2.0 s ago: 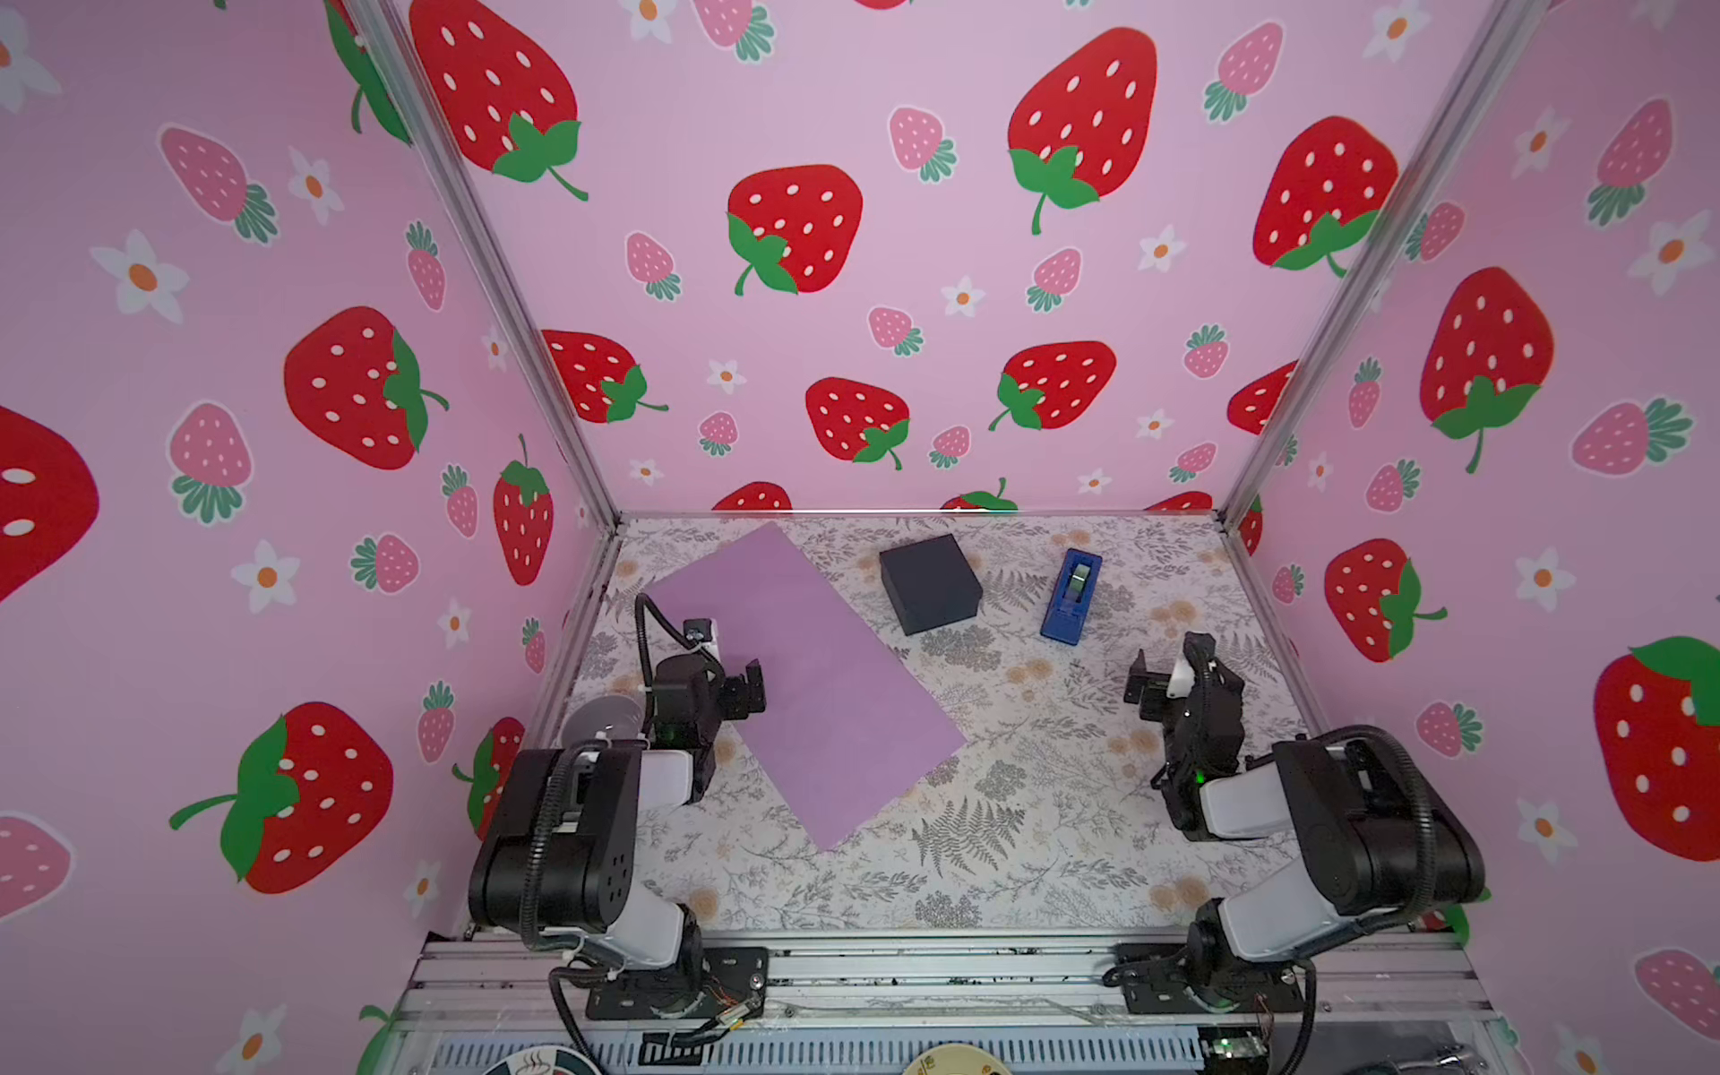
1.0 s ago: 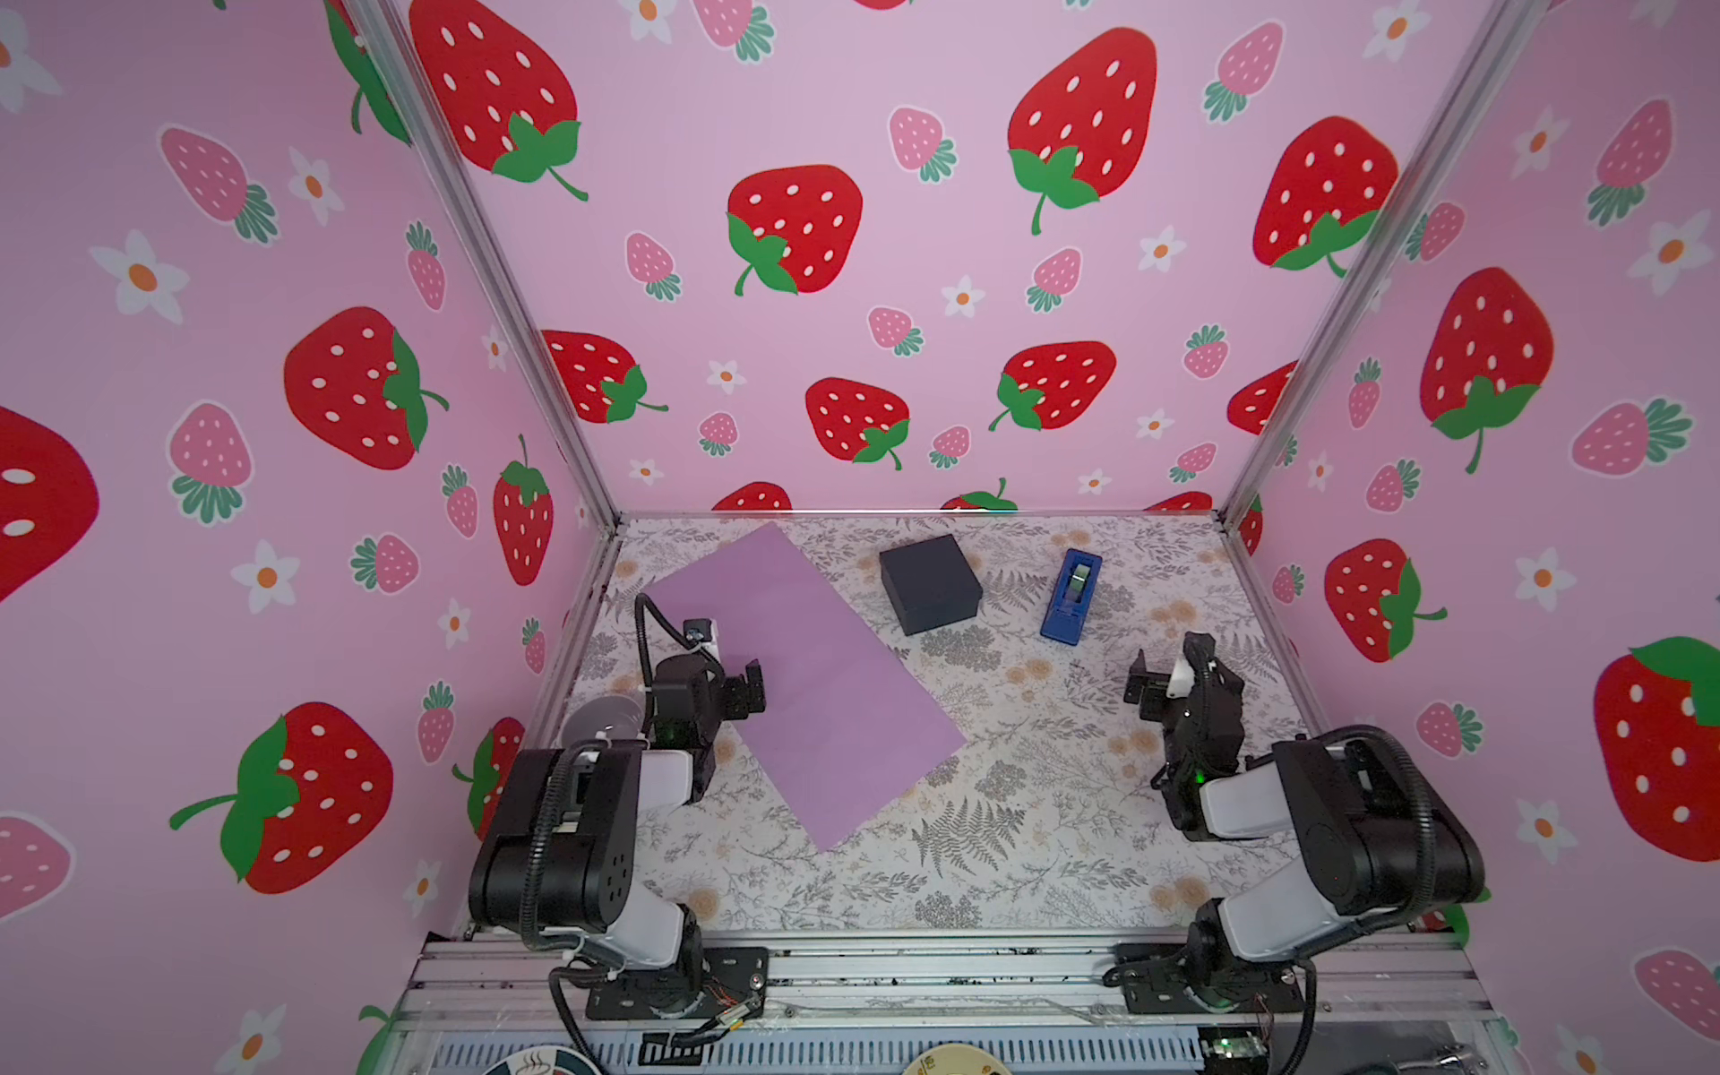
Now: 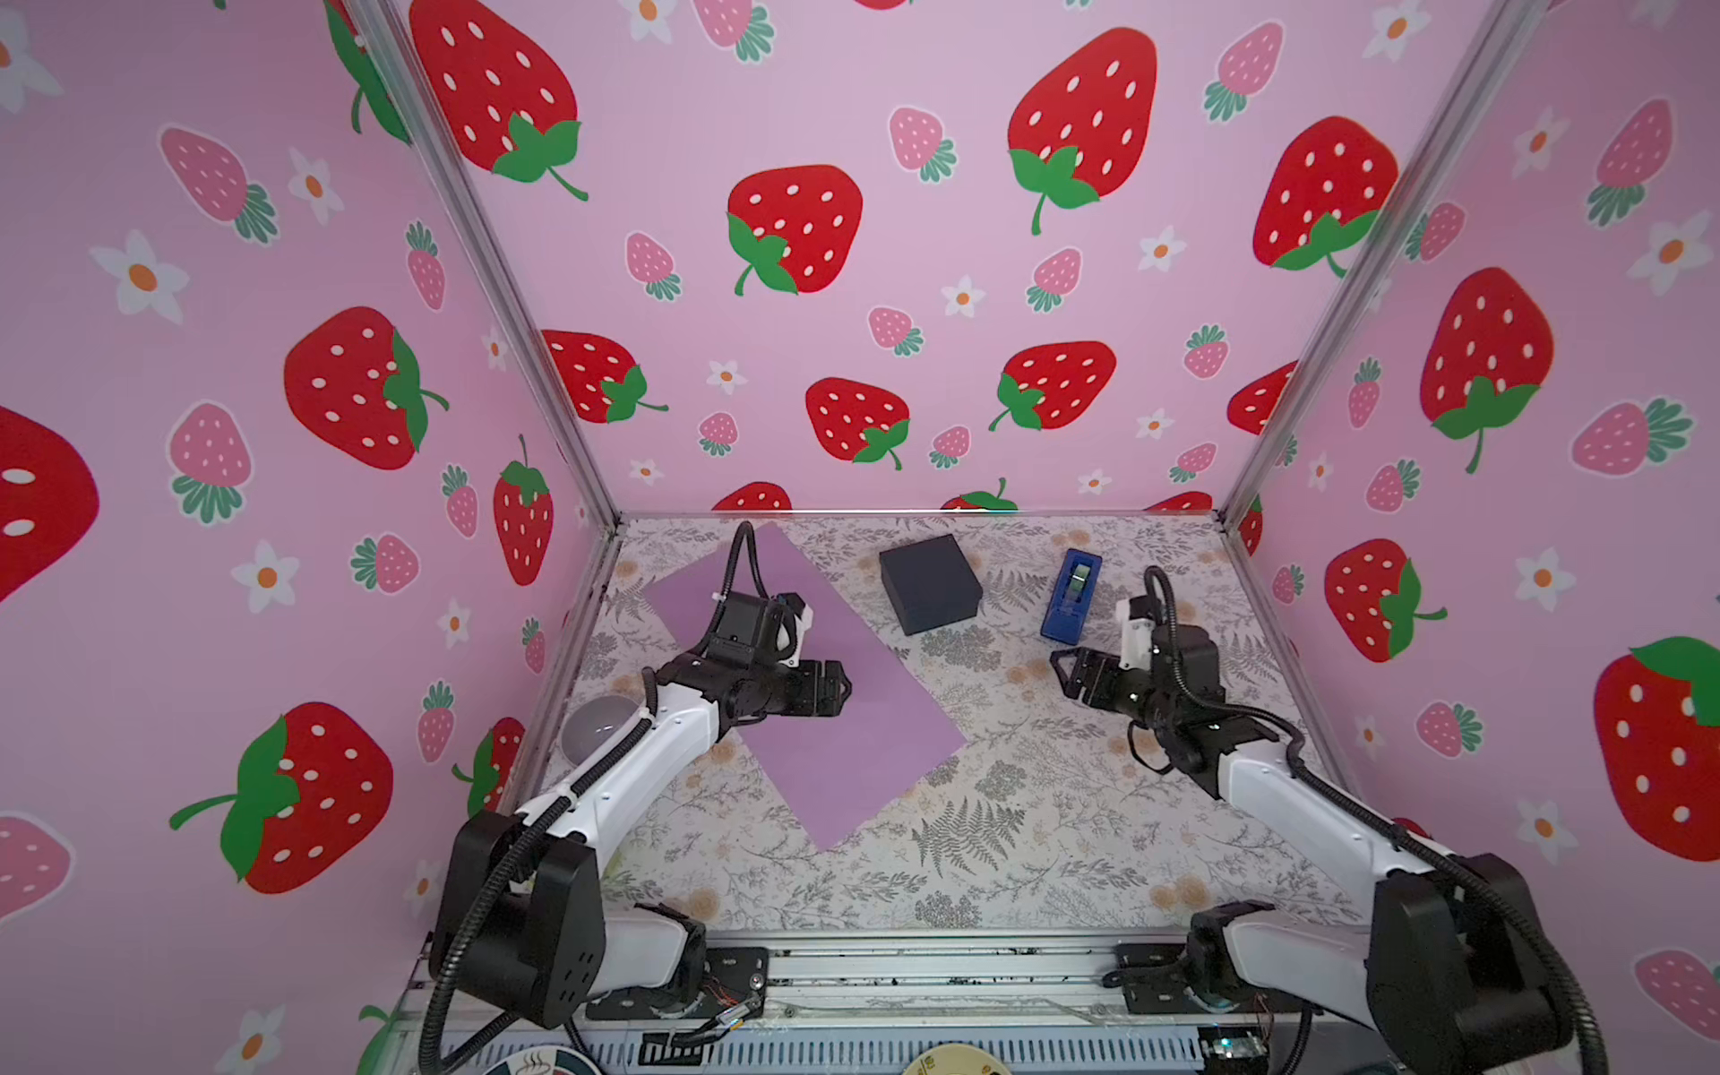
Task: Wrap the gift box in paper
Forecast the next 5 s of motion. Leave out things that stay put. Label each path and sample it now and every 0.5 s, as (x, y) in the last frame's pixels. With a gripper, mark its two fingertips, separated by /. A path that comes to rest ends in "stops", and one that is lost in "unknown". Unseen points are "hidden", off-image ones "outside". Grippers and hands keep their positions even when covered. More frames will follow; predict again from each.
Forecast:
purple and pink wrapping paper: (801, 677) (801, 677) (801, 677) (801, 677) (800, 677) (798, 677) (798, 677) (796, 677) (814, 696) (889, 736) (919, 721)
robot's left gripper: (794, 686)/(847, 687) (797, 763)/(848, 752) (793, 782)/(845, 768) (794, 782)/(845, 766) (796, 781)/(846, 765) (798, 781)/(847, 765) (798, 782)/(847, 767) (797, 784)/(846, 768) (791, 733)/(842, 719) (786, 723)/(839, 712) (790, 711)/(842, 702)
robot's right gripper: (1051, 656)/(1089, 668) (940, 755)/(979, 780) (893, 760)/(931, 797) (874, 745)/(908, 784) (872, 749)/(893, 775) (889, 753)/(898, 764) (894, 751)/(903, 762) (897, 754)/(898, 756) (933, 777)/(933, 777) (1052, 771)/(1052, 771) (1083, 709)/(1084, 709)

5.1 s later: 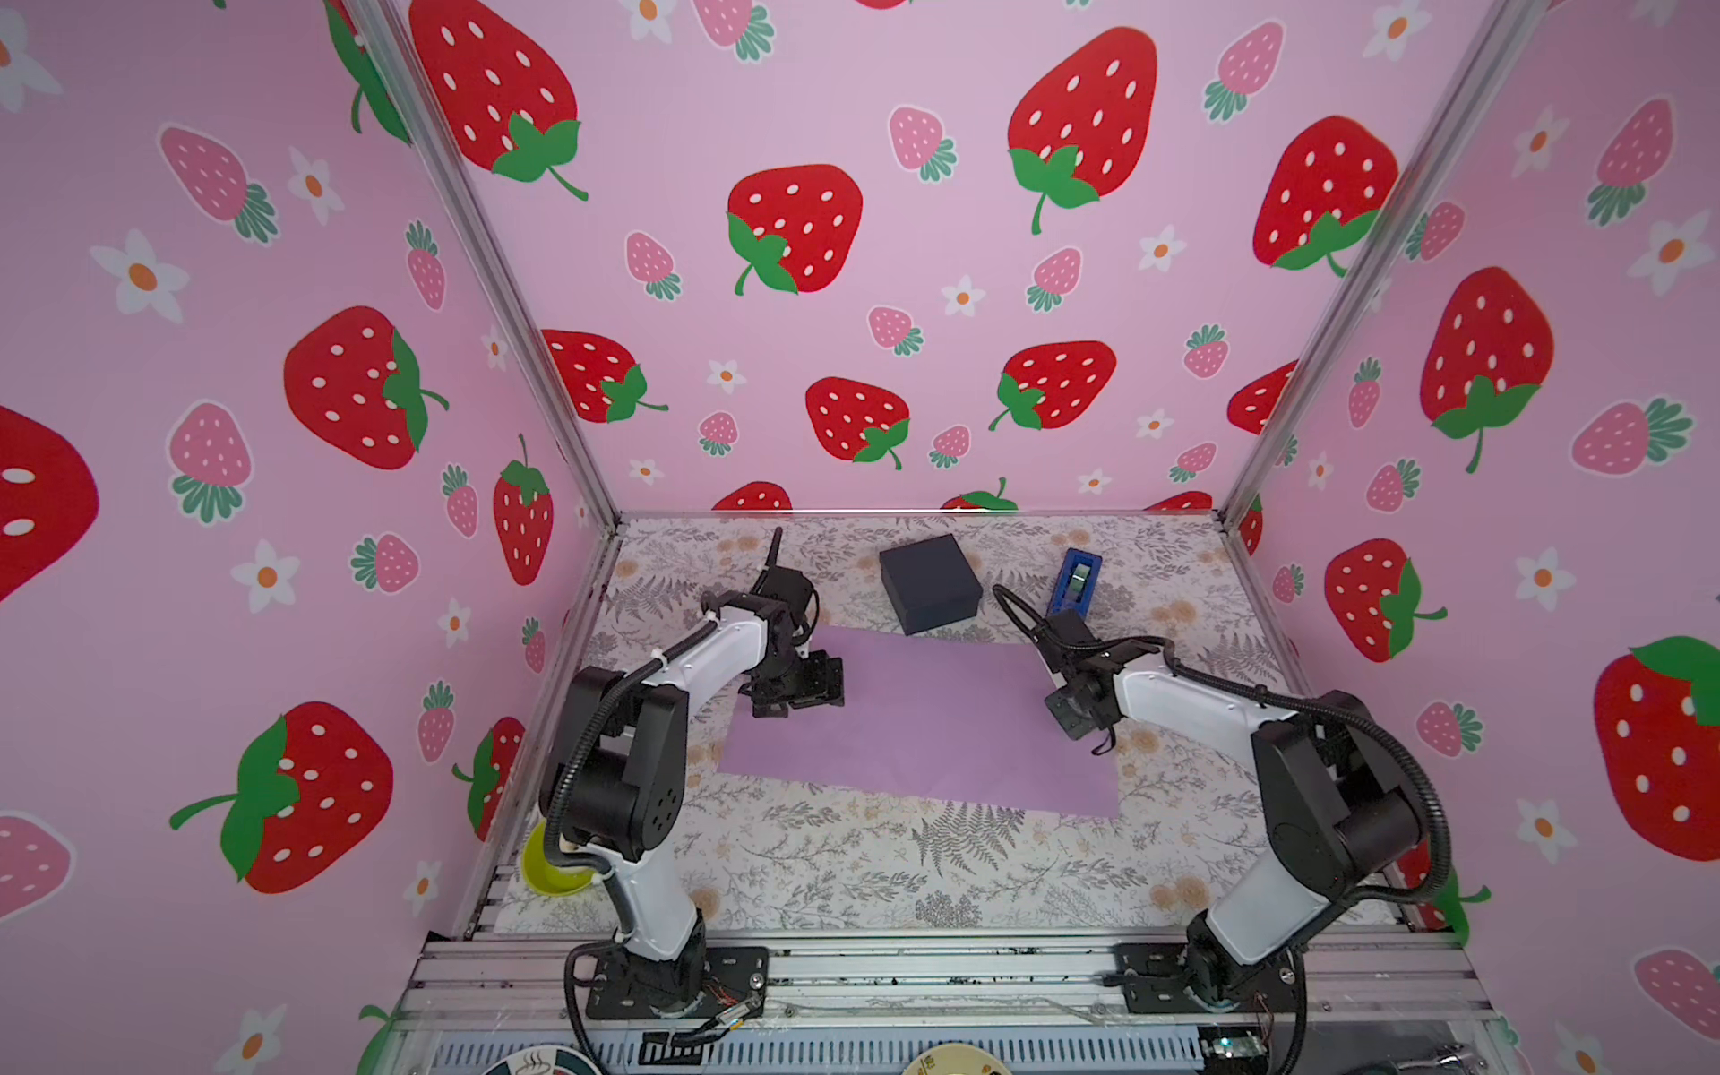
purple and pink wrapping paper: (922, 718) (935, 712) (936, 719) (929, 720) (928, 720) (930, 720) (935, 727) (942, 744) (945, 758) stops
robot's left gripper: (792, 711)/(842, 702) (803, 745)/(851, 733) (792, 804)/(842, 788) (784, 728)/(839, 716) (790, 721)/(843, 712) (795, 713)/(848, 707) (793, 712)/(846, 707) (787, 700)/(840, 695) (789, 715)/(841, 709) (800, 685)/(852, 677) (849, 622)/(897, 608)
robot's right gripper: (1088, 704)/(1089, 704) (1092, 694)/(1092, 694) (1075, 731)/(1075, 731) (1030, 789)/(1030, 789) (1105, 716)/(1105, 715) (1061, 721)/(1061, 721) (1033, 736)/(1033, 736) (1096, 718)/(1097, 718) (1115, 732)/(1120, 727) (1086, 630)/(1134, 609) (972, 551)/(1010, 546)

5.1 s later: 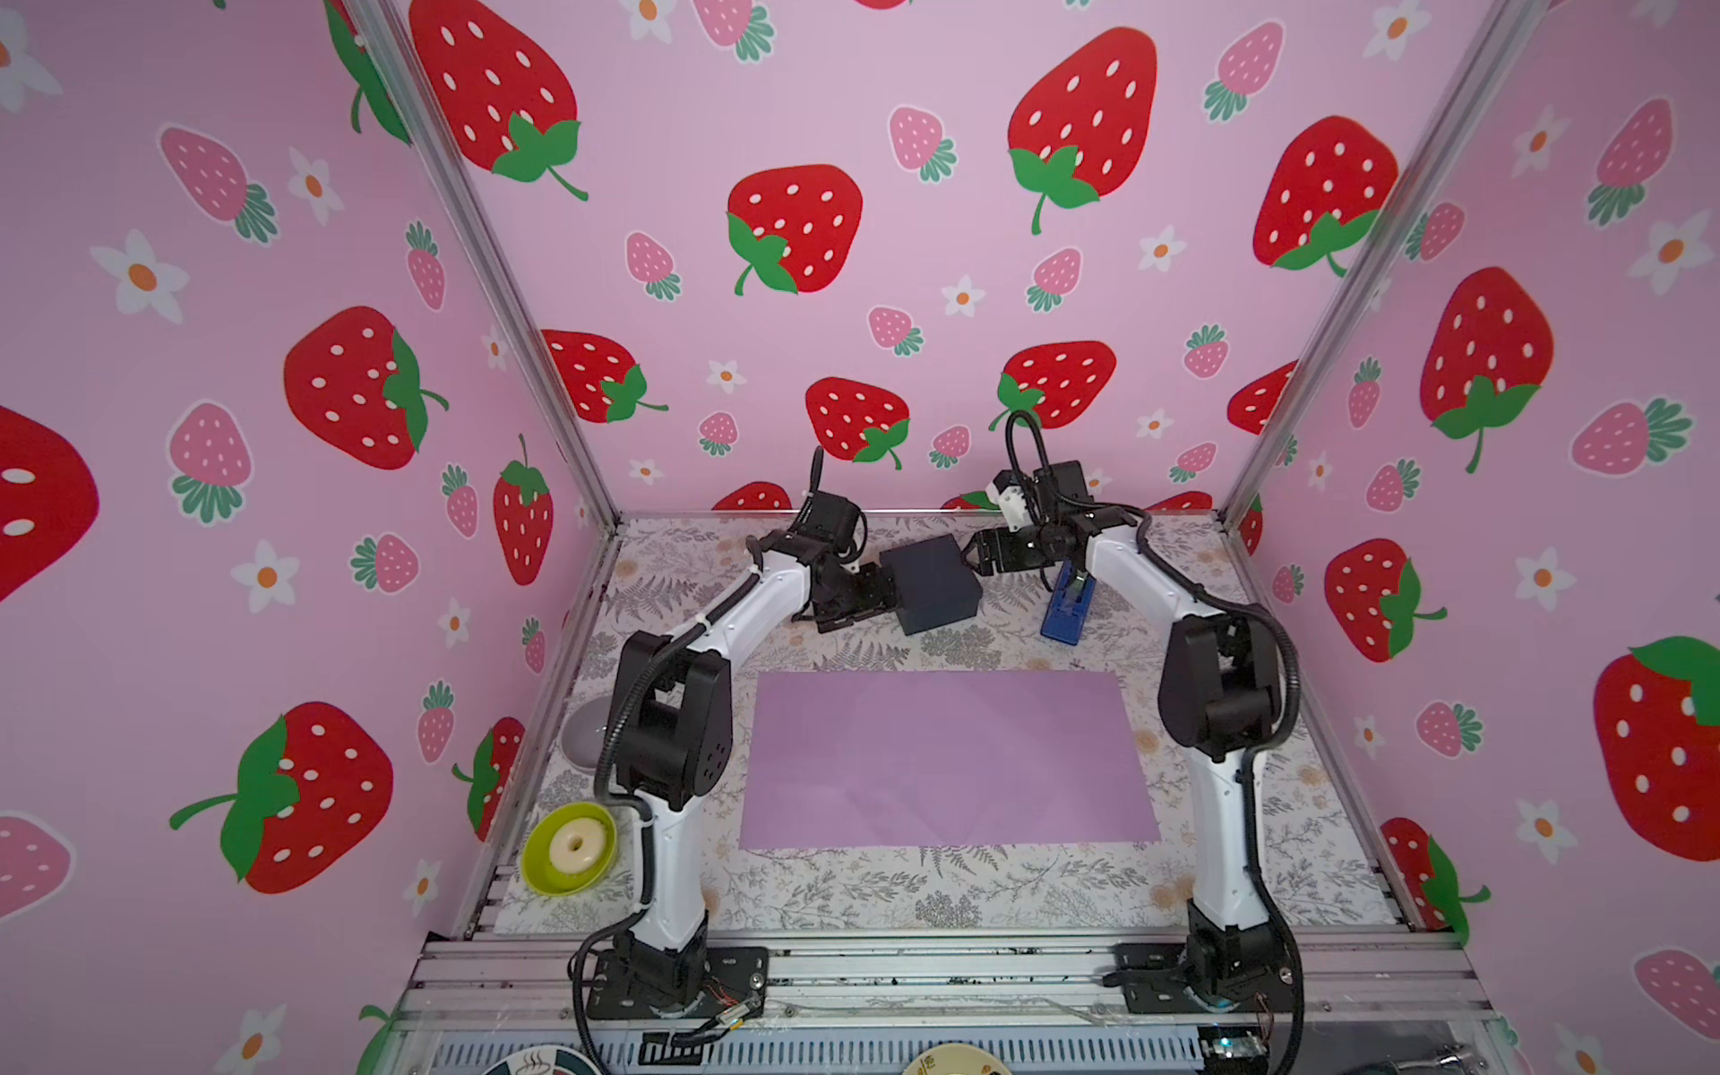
dark navy gift box: (930, 583) (928, 598) (926, 615) (924, 632) (935, 695) (943, 750) stops
robot's left gripper: (855, 617)/(901, 602) (869, 600)/(911, 582) (879, 611)/(918, 591) (886, 638)/(929, 621) (899, 711)/(950, 702) (900, 762)/(952, 756) (896, 750)/(948, 744) (901, 738)/(952, 730) (899, 737)/(950, 729) (881, 702)/(933, 691) (885, 719)/(940, 711)
robot's right gripper: (962, 554)/(998, 552) (943, 570)/(972, 580) (928, 600)/(951, 615) (937, 618)/(961, 632) (954, 705)/(983, 714) (955, 758)/(987, 766) (949, 743)/(982, 751) (953, 729)/(983, 737) (952, 729)/(985, 737) (1021, 679)/(1055, 695) (1068, 698)/(1101, 717)

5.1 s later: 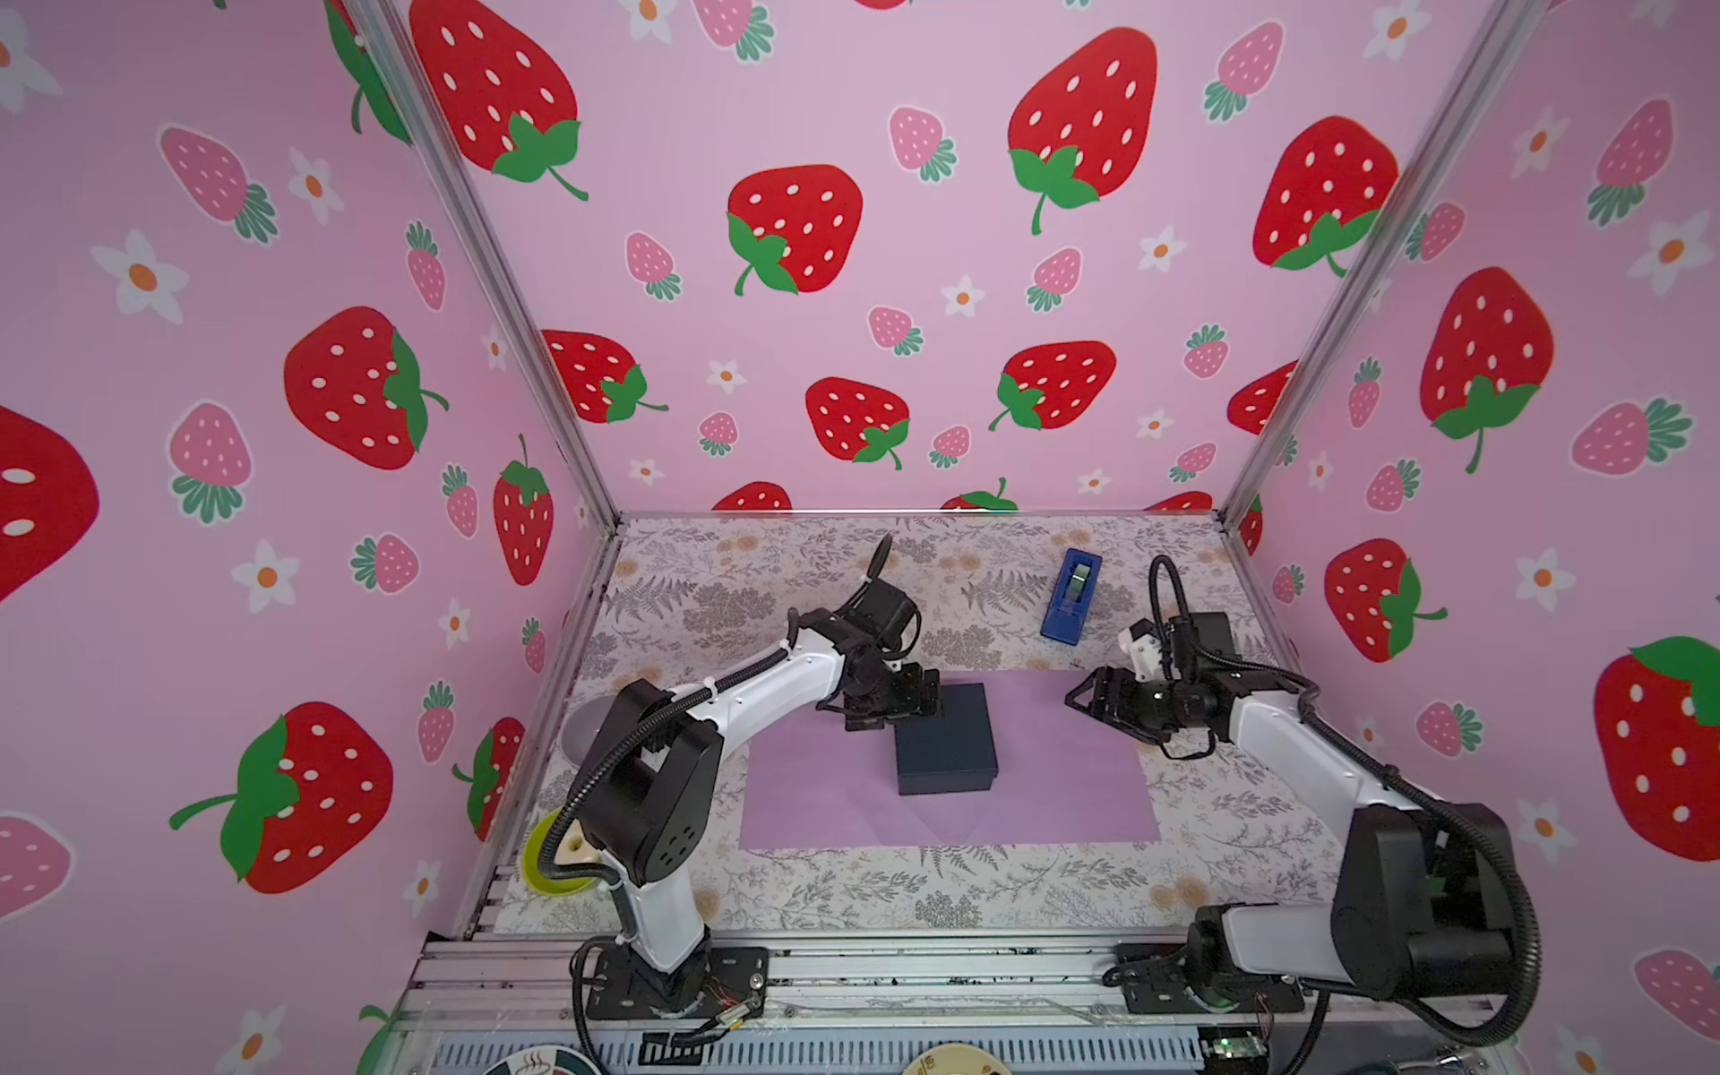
purple and pink wrapping paper: (943, 761) (943, 761) (943, 761) (941, 760) (936, 759) (931, 757) (930, 753) (930, 752) (917, 752) (899, 752) (892, 752)
robot's left gripper: (888, 722)/(943, 714) (900, 716)/(952, 708) (900, 702)/(943, 696) (942, 731)/(968, 727) (943, 731)/(970, 728) (943, 731)/(969, 728) (943, 731)/(969, 728) (943, 731)/(968, 728) (937, 727)/(968, 723) (939, 693)/(985, 682) (948, 697)/(977, 687)
robot's right gripper: (1068, 698)/(1101, 718) (1073, 699)/(1106, 718) (1107, 702)/(1142, 725) (1110, 729)/(1149, 756) (1083, 734)/(1120, 757) (1066, 743)/(1097, 770) (1070, 724)/(1093, 752) (1079, 727)/(1089, 744) (1075, 735)/(1075, 735) (992, 746)/(992, 746) (971, 760)/(972, 760)

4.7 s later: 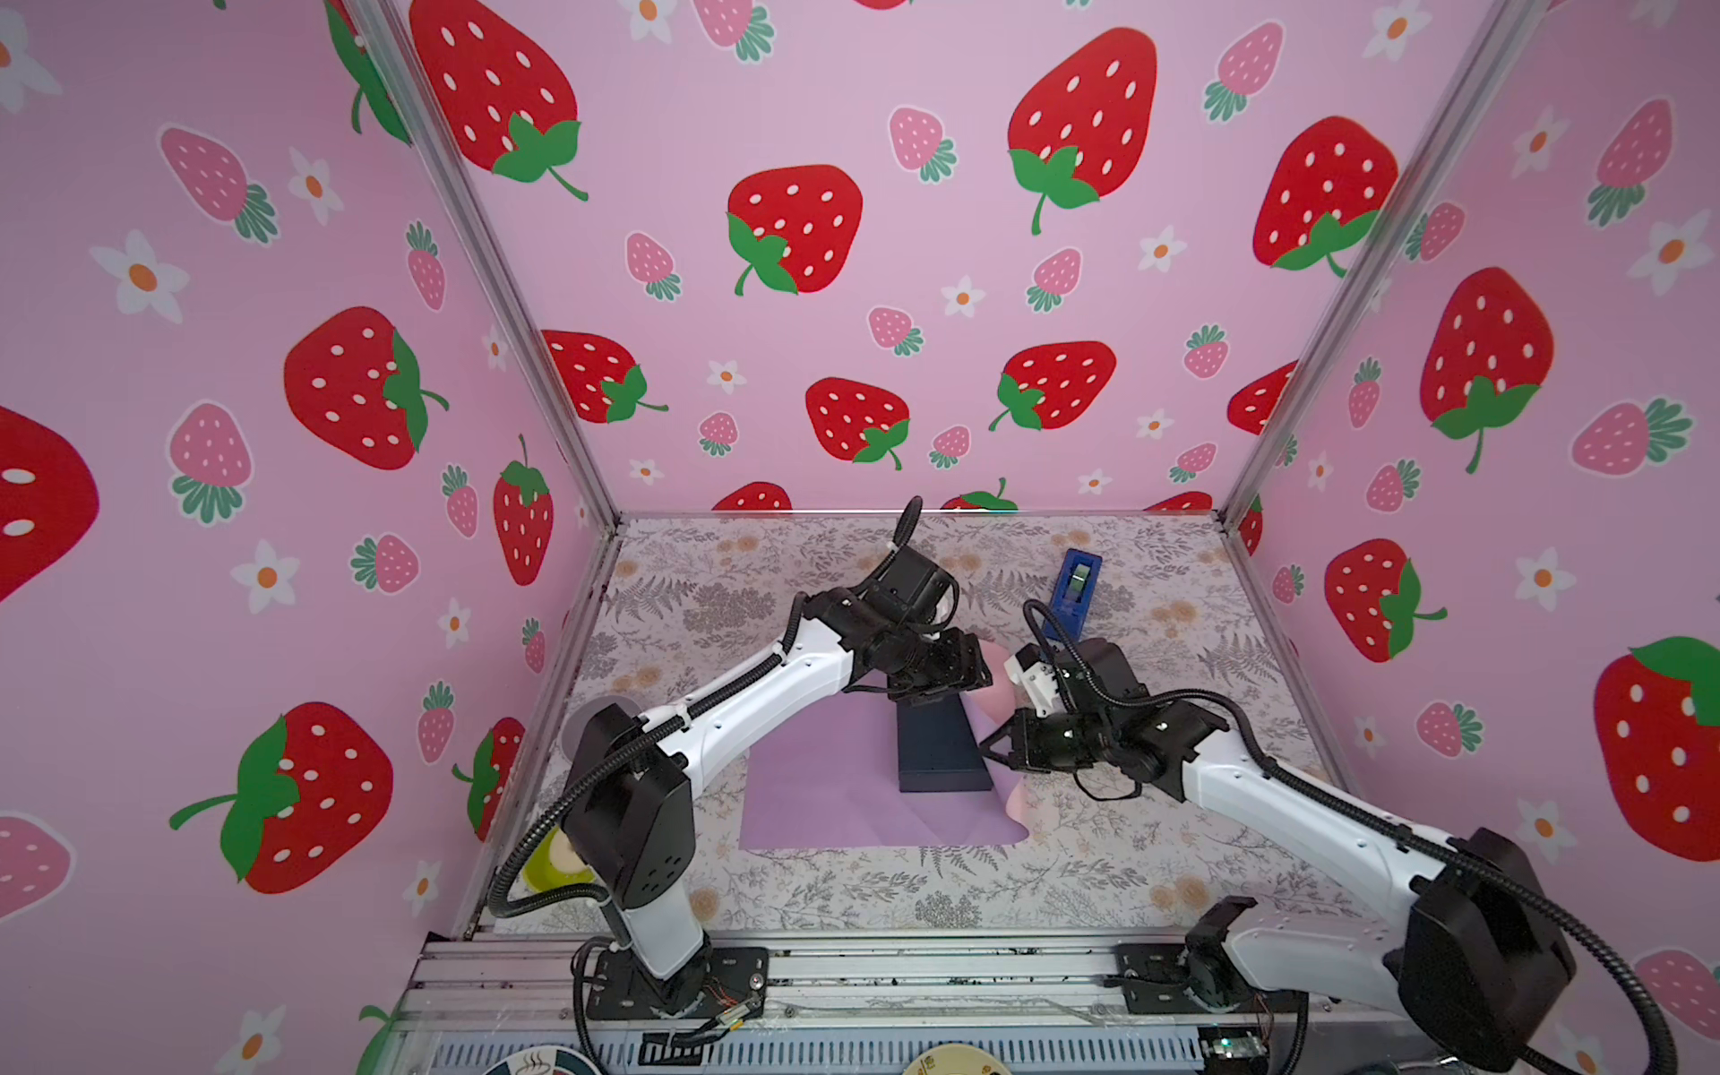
robot's left gripper: (946, 691)/(991, 679) (939, 705)/(961, 697) (939, 705)/(943, 703) (923, 703)/(923, 703) (907, 712)/(908, 712) (877, 722)/(903, 712) (895, 732)/(906, 727) (906, 727)/(908, 726) (923, 727)/(924, 727) stops
robot's right gripper: (979, 750)/(980, 751) (968, 765)/(969, 765) (961, 762)/(964, 762) (971, 714)/(995, 717) (950, 741)/(966, 743) (947, 746)/(962, 749) (947, 746)/(962, 749) (960, 733)/(980, 738) (1029, 711)/(1053, 720) (1024, 720)/(1044, 728) (1004, 714)/(1019, 721)

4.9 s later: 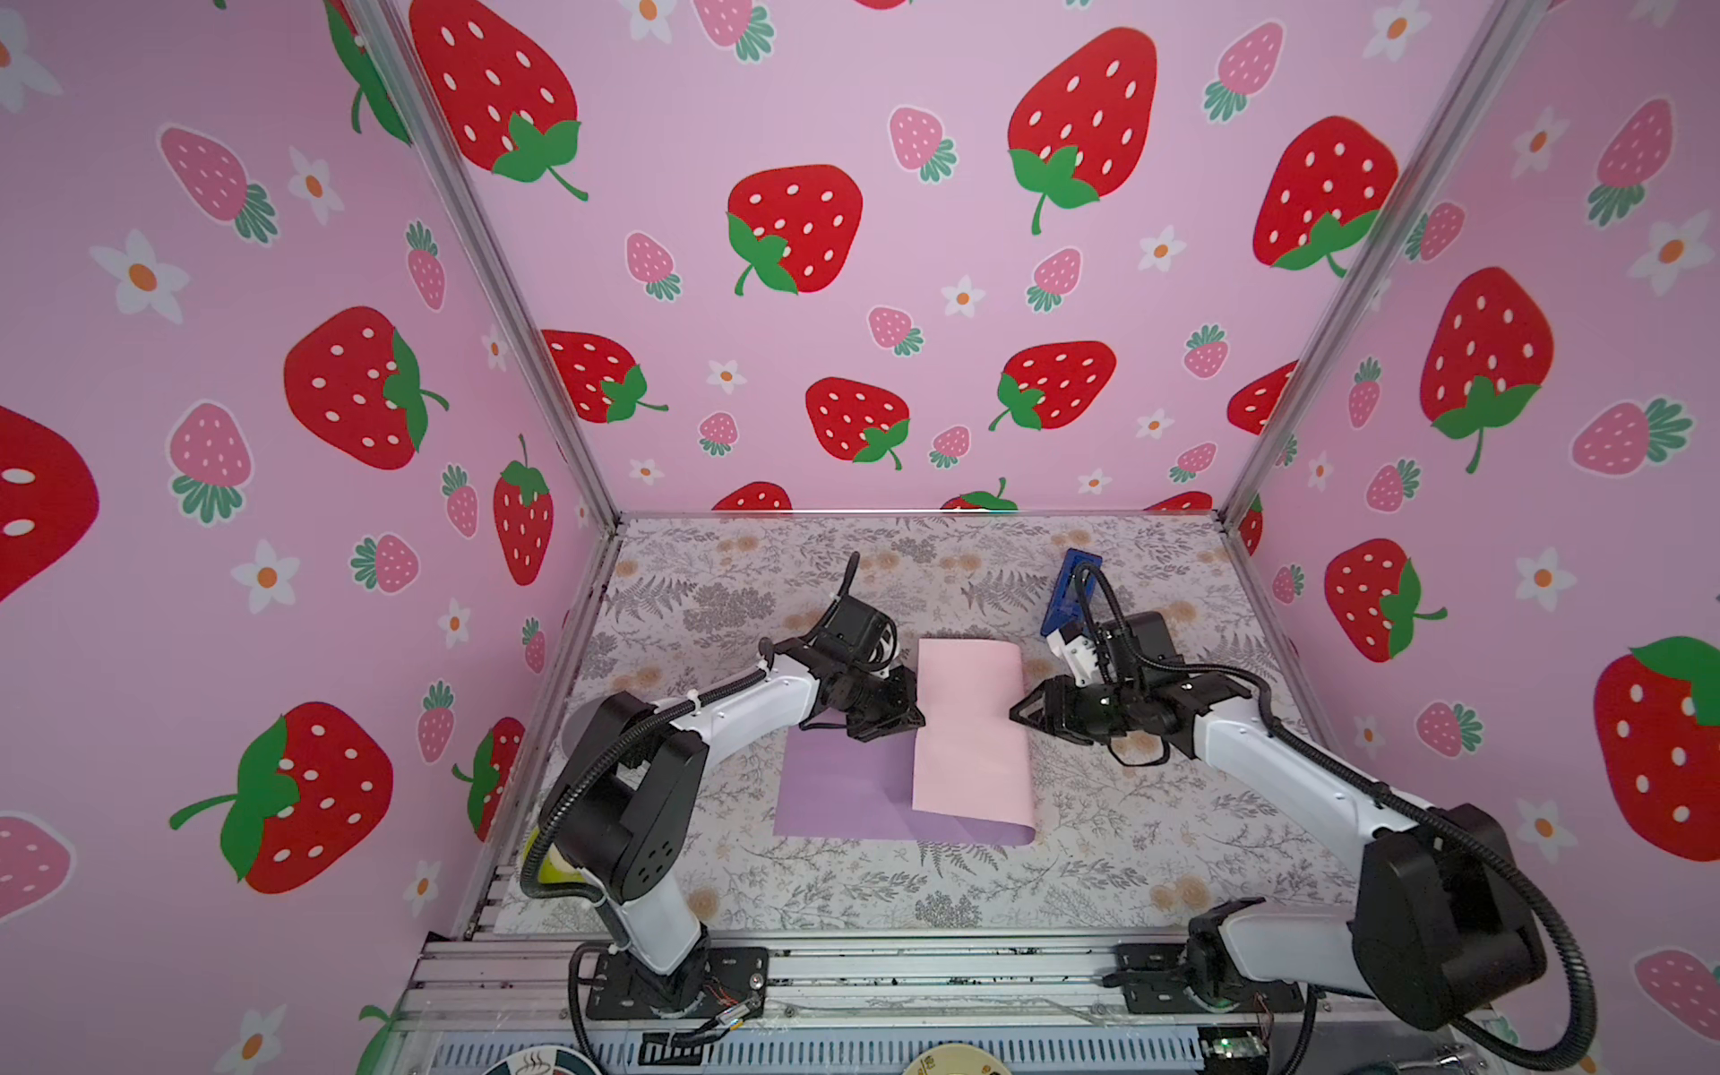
robot's left gripper: (923, 721)/(924, 720) (924, 723)/(925, 723) (924, 723)/(924, 723) (902, 723)/(915, 719) (779, 749)/(819, 736) (763, 810)/(805, 792) (807, 788)/(841, 768) (788, 814)/(825, 788) (795, 828)/(829, 799) (797, 789)/(833, 761) (799, 754)/(817, 741)

